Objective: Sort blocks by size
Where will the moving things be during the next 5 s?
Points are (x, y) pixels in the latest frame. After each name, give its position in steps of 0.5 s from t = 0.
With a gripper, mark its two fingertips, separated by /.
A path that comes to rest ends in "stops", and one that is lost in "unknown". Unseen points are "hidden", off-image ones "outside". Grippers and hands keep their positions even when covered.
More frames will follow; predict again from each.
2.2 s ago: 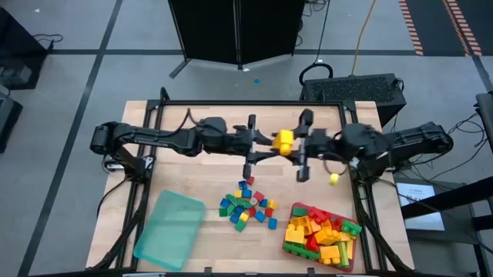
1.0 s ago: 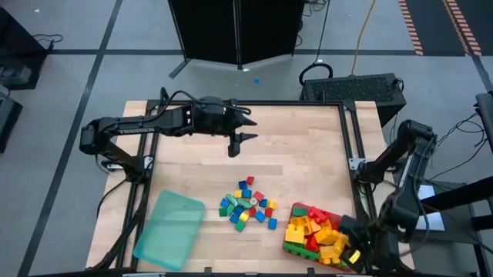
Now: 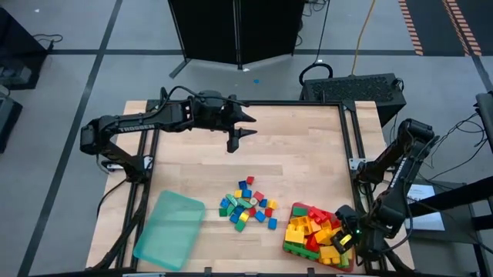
robot's left gripper: (256, 121)/(256, 132) (255, 122)/(256, 132) (252, 126)/(252, 136) (235, 149)/(234, 158) (225, 151)/(227, 160) (197, 134)/(198, 143) (183, 132)/(184, 142) stops
robot's right gripper: (338, 244)/(345, 239) (336, 248)/(346, 241) (340, 232)/(350, 225) (336, 216)/(345, 207) (308, 188)/(315, 177) (255, 182)/(258, 171) (244, 193)/(247, 177) (248, 199)/(251, 183) (245, 198)/(247, 183) (244, 199)/(246, 187) (245, 195)/(246, 190)

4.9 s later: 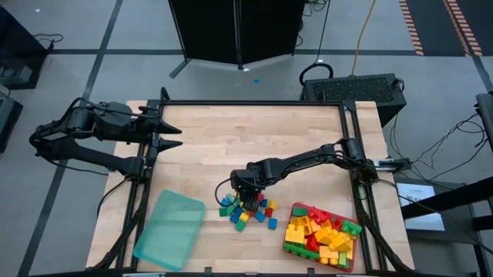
small blue block: hidden hidden (196, 189) (187, 206) (192, 216) stops
robot's left gripper: (181, 133)/(182, 143) (181, 132)/(182, 143) (180, 132)/(181, 143) (173, 129)/(173, 140) (171, 129)/(171, 139) stops
robot's right gripper: (245, 195)/(246, 190) (241, 194)/(242, 188) (196, 192)/(197, 186) (182, 213)/(182, 207) (183, 213)/(184, 201) (234, 204)/(236, 192) (227, 200)/(231, 189) (227, 201)/(231, 192) (228, 194)/(229, 193) (229, 190)/(229, 190) (229, 201)/(237, 187)

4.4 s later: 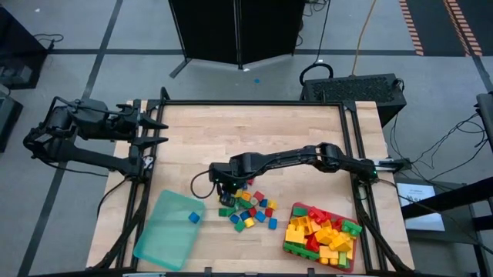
green studded brick: (233, 202) hidden hidden hidden hidden (189, 202) hidden (170, 213) stops
robot's right gripper: (226, 189)/(226, 189) (230, 203)/(236, 190) (228, 204)/(235, 193) (233, 202)/(238, 195) (236, 200)/(238, 197) (190, 204)/(191, 200) (182, 210)/(183, 205) (190, 206)/(191, 195) (219, 200)/(220, 188) (223, 199)/(225, 187) (227, 196)/(228, 190)

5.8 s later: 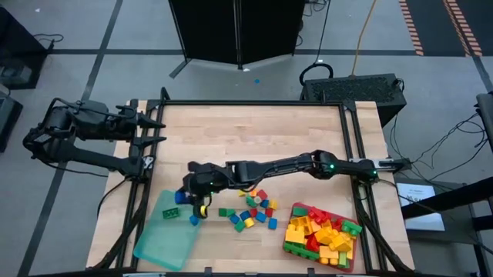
robot's right gripper: (178, 198)/(178, 191) (179, 218)/(178, 210) (205, 193)/(208, 180) (241, 190)/(243, 177) (239, 191)/(242, 179) (242, 186)/(243, 181) (208, 183)/(210, 177) (183, 217)/(182, 211) (186, 222)/(185, 213) (212, 204)/(214, 193) (243, 195)/(244, 183)

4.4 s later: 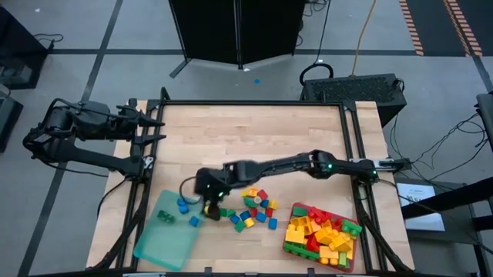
small yellow wedge: (245, 192) hidden hidden hidden hidden (183, 207) (186, 215) stops
small red cube: (261, 195) (261, 195) (266, 193) (272, 190) stops
robot's right gripper: (196, 216)/(197, 205) (245, 193)/(247, 182) (247, 196)/(248, 185) (245, 192)/(246, 187) (210, 190)/(211, 184) (181, 215)/(180, 209) (181, 221)/(181, 207) (220, 201)/(224, 187) (217, 213)/(220, 198) (222, 215)/(224, 202) (223, 204)/(223, 204)

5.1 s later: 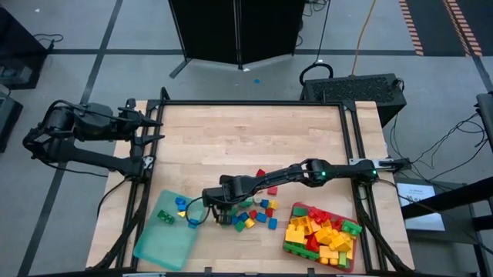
robot's right gripper: (222, 202)/(222, 202) (221, 210)/(221, 205) (218, 229)/(215, 211) (222, 236)/(219, 218) (222, 224)/(221, 218) (218, 210)/(218, 204) (175, 206)/(174, 200) (178, 215)/(178, 202) (223, 183)/(226, 167) (257, 171)/(262, 156) (262, 174)/(272, 163)

